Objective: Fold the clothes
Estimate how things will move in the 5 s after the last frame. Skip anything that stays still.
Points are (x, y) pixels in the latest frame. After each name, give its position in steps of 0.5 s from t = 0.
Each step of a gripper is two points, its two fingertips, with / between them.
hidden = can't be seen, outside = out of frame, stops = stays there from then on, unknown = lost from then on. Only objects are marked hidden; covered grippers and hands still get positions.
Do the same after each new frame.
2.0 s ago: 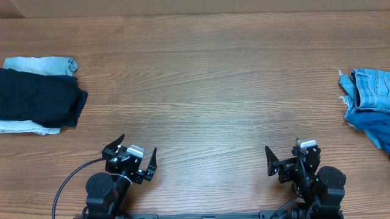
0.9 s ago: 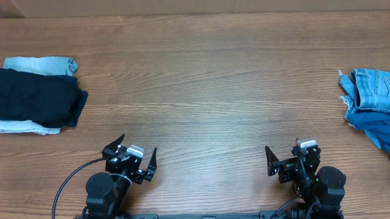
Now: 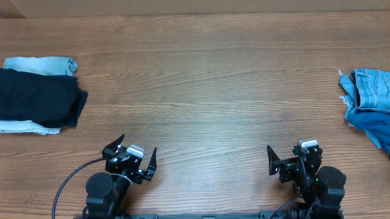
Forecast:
blue shirt: (383, 129) (383, 129) hidden hidden hidden (383, 129) (341, 102) (329, 92) (332, 93) (313, 87) (287, 69)
robot's left gripper: (124, 136)/(155, 148) (124, 136)/(155, 148) (124, 136)/(155, 148) (124, 136)/(155, 148) (124, 136)/(155, 148) (125, 136)/(155, 148) (124, 136)/(155, 148) (124, 136)/(155, 148) (135, 129)/(165, 145) (158, 67)/(182, 89) (166, 77)/(186, 95)
robot's right gripper: (268, 146)/(298, 141) (254, 150)/(278, 133) (281, 87)/(309, 92) (358, 79)/(374, 110) (356, 106)/(367, 134) (383, 123)/(386, 147) (378, 49)/(378, 49) (339, 16)/(339, 16) (335, 19)/(335, 19) outside outside

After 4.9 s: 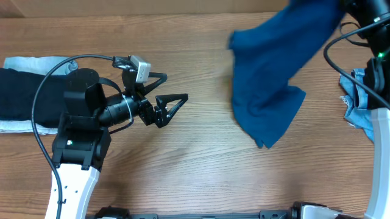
blue shirt: (277, 66) (324, 83) (358, 109) (294, 84) (251, 91) (245, 95) (245, 95) (245, 95) (245, 95) (240, 92) (238, 97)
robot's left gripper: (166, 77)/(186, 95) (167, 86)/(186, 101) (167, 87)/(186, 102) (164, 86)/(184, 102) (131, 65)/(160, 82) (138, 68)/(163, 69) (172, 72)/(192, 74) (164, 62)/(187, 65) (170, 61)/(182, 60) (174, 44)/(174, 44) (170, 95)/(170, 95)
robot's right gripper: outside outside outside outside (169, 89)/(175, 87) (258, 56)/(270, 61) (309, 37)/(325, 50) (309, 42)/(326, 55) (308, 48)/(326, 60) (309, 50)/(326, 62) (310, 53)/(329, 65)

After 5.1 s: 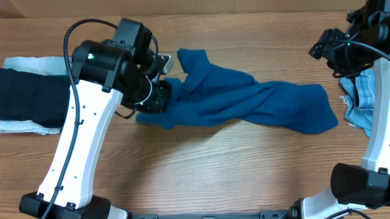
blue shirt: (238, 99) (225, 108) (225, 108) (225, 108) (222, 103) (209, 90) (186, 67) (173, 59) (188, 93) (166, 85) (211, 94)
robot's left gripper: (166, 107)/(166, 107) (177, 129)/(182, 130) (171, 52)/(188, 51) (181, 54)/(191, 49) (185, 58)/(186, 57) outside outside outside outside outside outside
robot's right gripper: (310, 53)/(329, 65) (313, 50)/(336, 65) (306, 51)/(332, 68) (307, 54)/(330, 69) (306, 57)/(330, 72) (289, 61)/(311, 72) (274, 66)/(274, 66) (269, 60)/(270, 61) (266, 59)/(267, 59) (269, 62)/(269, 62) (271, 62)/(271, 63)

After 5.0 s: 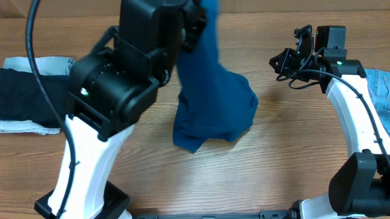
blue shirt: (211, 94) (200, 93) (200, 93) (220, 62) (202, 88) (194, 96) (191, 105) (192, 115) (195, 118) (211, 117) (231, 120)
robot's left gripper: outside (124, 9)/(125, 9) (128, 8)/(128, 8) (105, 5)/(106, 5) outside outside outside outside outside outside (126, 7)/(139, 11)
robot's right gripper: (271, 62)/(271, 63) (238, 82)/(253, 87) (253, 86)/(253, 86) (319, 66)/(319, 66) (302, 45)/(302, 45) (294, 90)/(306, 96) (260, 98)/(273, 102) (241, 113)/(257, 117) (248, 120)/(248, 120) (323, 116)/(323, 116) (358, 125)/(358, 125)

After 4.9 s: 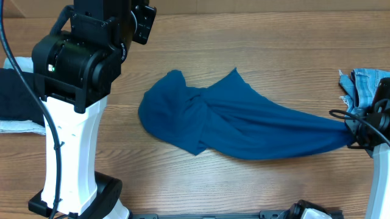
blue shirt: (232, 120) (228, 119) (230, 121) (230, 122) (230, 122) (228, 117) (193, 117) (193, 117) (194, 113) (197, 119) (195, 119)
robot's left gripper: outside/(136, 0) (196, 76)/(204, 81) (196, 101)/(205, 107) (198, 116)/(206, 122) (193, 121)/(202, 126) (176, 72)/(176, 73) (152, 69)/(152, 69) (147, 74)/(148, 74) (127, 54)/(140, 56) (125, 57)/(142, 58) (125, 50)/(146, 51)
robot's right gripper: (363, 133)/(363, 133) (349, 121)/(352, 125) (340, 109)/(360, 137) (340, 109)/(360, 136) (339, 109)/(359, 135) (318, 93)/(339, 111) (250, 93)/(269, 98) (216, 100)/(231, 102) (255, 54)/(255, 54) (295, 129)/(295, 129) (274, 128)/(275, 129)

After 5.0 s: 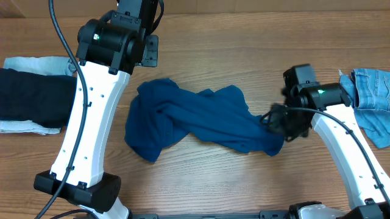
blue shirt: (195, 119) (195, 119) (202, 107) (205, 102) (202, 107) (199, 111) (198, 105) (194, 80) (176, 81) (168, 81) (164, 82)
robot's left gripper: (125, 50)/(146, 51) (125, 48)/(147, 49) (126, 48)/(147, 49) (126, 48)/(153, 49) (144, 76)/(165, 79) (132, 87)/(153, 82) (151, 87)/(151, 87) (138, 31)/(138, 31) outside (150, 33)/(150, 33) (104, 18)/(104, 18)
robot's right gripper: (274, 128)/(275, 129) (236, 100)/(254, 102) (235, 102)/(236, 102) (282, 47)/(282, 47) (258, 68)/(276, 71) (254, 76)/(275, 80) (254, 76)/(274, 80) (252, 67)/(273, 71) (241, 76)/(253, 78) (260, 66)/(272, 70) (232, 78)/(251, 82)

